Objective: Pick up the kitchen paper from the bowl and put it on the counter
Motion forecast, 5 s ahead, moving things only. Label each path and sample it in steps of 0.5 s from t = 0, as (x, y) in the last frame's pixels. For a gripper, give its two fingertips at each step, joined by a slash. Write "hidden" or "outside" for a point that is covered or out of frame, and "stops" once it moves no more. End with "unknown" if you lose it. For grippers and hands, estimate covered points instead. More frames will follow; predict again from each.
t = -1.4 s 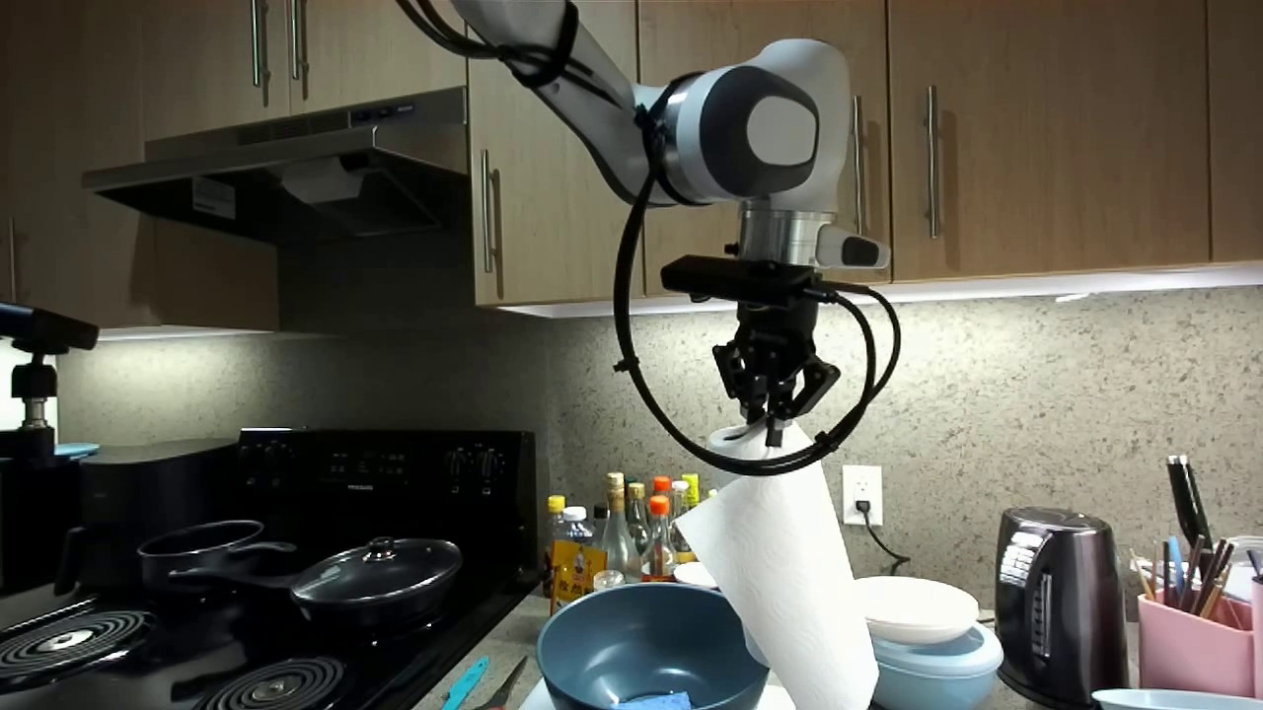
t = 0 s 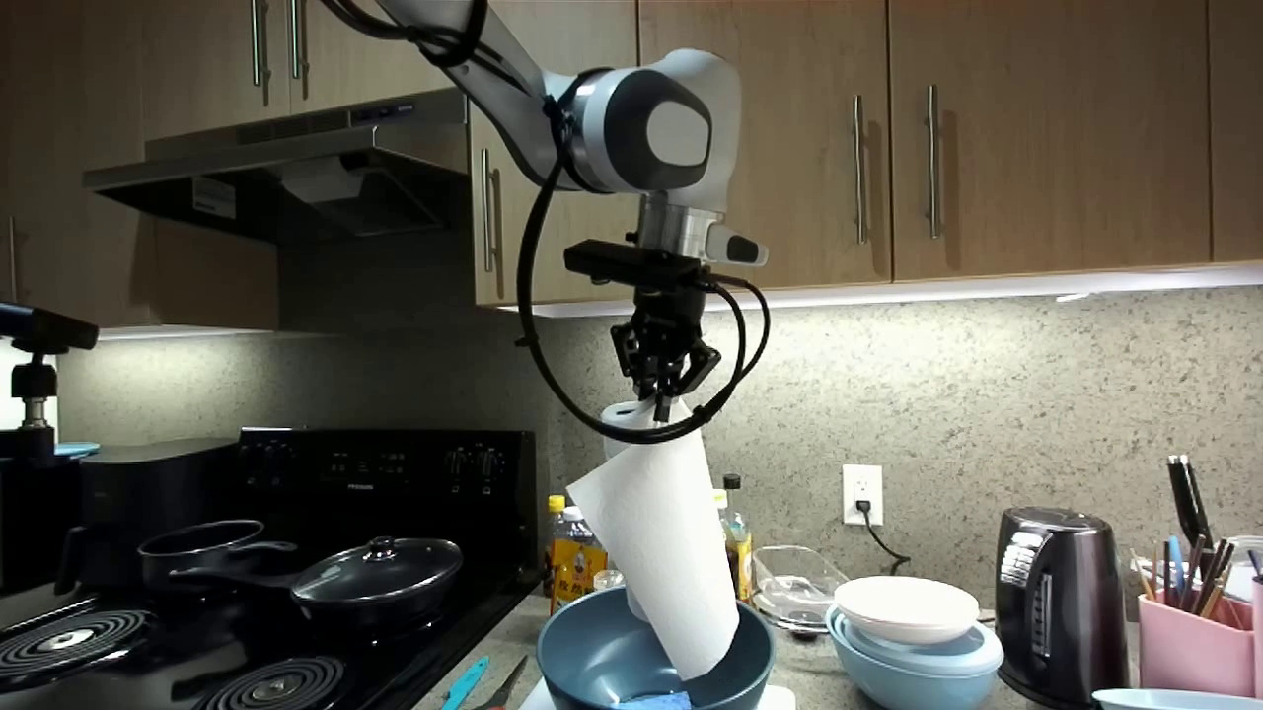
white kitchen paper roll: (663, 536) (656, 573) (657, 608) (665, 628) (674, 640) (683, 652) stops
gripper: (658, 425)/(645, 420) (657, 461)/(645, 454) (673, 520)/(661, 511) (691, 543)/(666, 526) (720, 540)/(664, 509) (728, 532)/(665, 499) stops

